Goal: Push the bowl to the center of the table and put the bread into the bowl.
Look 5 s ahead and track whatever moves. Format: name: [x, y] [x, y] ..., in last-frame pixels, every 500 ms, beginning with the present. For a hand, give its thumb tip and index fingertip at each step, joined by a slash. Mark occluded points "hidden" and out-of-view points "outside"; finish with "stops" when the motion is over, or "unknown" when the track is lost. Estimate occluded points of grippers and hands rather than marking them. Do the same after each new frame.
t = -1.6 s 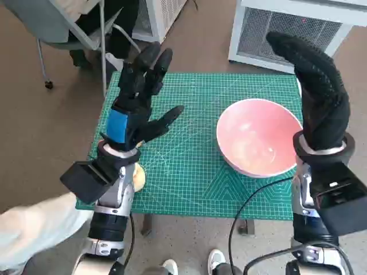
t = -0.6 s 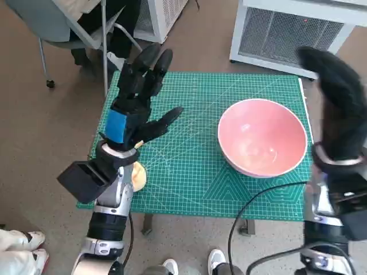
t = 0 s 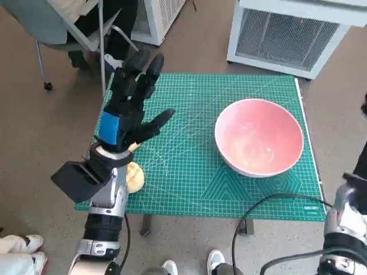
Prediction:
pink bowl: [260, 137] [258, 136] [257, 135] [247, 133] [228, 130] [217, 129] stops
left robot hand: [174, 111]/[161, 54] [167, 112]/[154, 56] [161, 113]/[147, 59] [153, 115]/[136, 61] [143, 118]/[123, 63] [132, 119]/[109, 67] [117, 122]/[101, 72] [103, 131]/[101, 78] [111, 138]/[113, 94] [119, 145]/[124, 109] [123, 150]/[133, 120]
right robot hand: [364, 107]/[366, 95] [349, 108]/[342, 98] [335, 109]/[317, 102] [318, 104]/[295, 99] [300, 91]/[276, 88] [292, 78]/[268, 76] [307, 62]/[271, 47] [332, 46]/[274, 5] [317, 64]/[258, 27] [307, 77]/[246, 42] [306, 78]/[247, 43]

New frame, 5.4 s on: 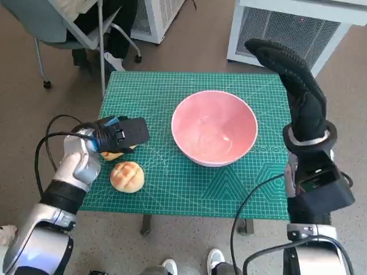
oblong striped bread: [120, 143] [123, 117] [127, 92] [153, 95] [184, 104] [214, 114] [210, 136] [212, 129] [213, 133] [213, 138] [212, 140]
left robot hand: [127, 150]/[132, 123] [129, 129]/[136, 97] [131, 107]/[140, 71] [155, 110]/[168, 77] [183, 119]/[202, 90] [211, 127]/[235, 103] [206, 139]/[228, 113] [192, 132]/[222, 89] [147, 140]/[174, 88] [120, 169]/[146, 124] [117, 185]/[143, 145]
right robot hand: [306, 79]/[246, 44] [307, 80]/[248, 45] [309, 81]/[250, 46] [313, 82]/[254, 46] [317, 82]/[257, 46] [321, 83]/[261, 46] [324, 84]/[263, 47] [325, 85]/[264, 48] [324, 86]/[264, 49] [323, 86]/[262, 50] [321, 86]/[260, 51]

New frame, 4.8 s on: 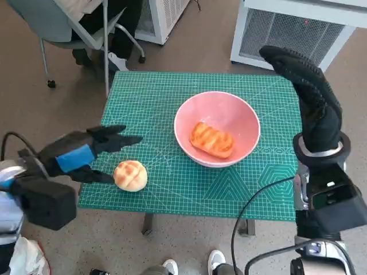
round bread bun: [128, 176] [128, 176] [127, 179] [126, 158] [137, 111] [177, 81] [208, 98] [211, 118] [217, 122] [221, 122] [221, 122]
left robot hand: [115, 180]/[142, 139] [119, 191]/[144, 154] [122, 192]/[145, 166] [122, 170]/[143, 150] [133, 128]/[150, 108] [173, 101]/[190, 83] [203, 111]/[223, 98] [209, 126]/[232, 111] [213, 119]/[227, 82] [203, 97]/[201, 36] [183, 92]/[178, 31]
right robot hand: [321, 86]/[260, 51] [320, 87]/[259, 52] [320, 87]/[259, 52] [321, 86]/[260, 51] [322, 86]/[260, 51] [322, 86]/[260, 51] [323, 86]/[261, 50] [327, 87]/[265, 50] [331, 87]/[268, 49] [336, 82]/[272, 42] [342, 72]/[275, 26]

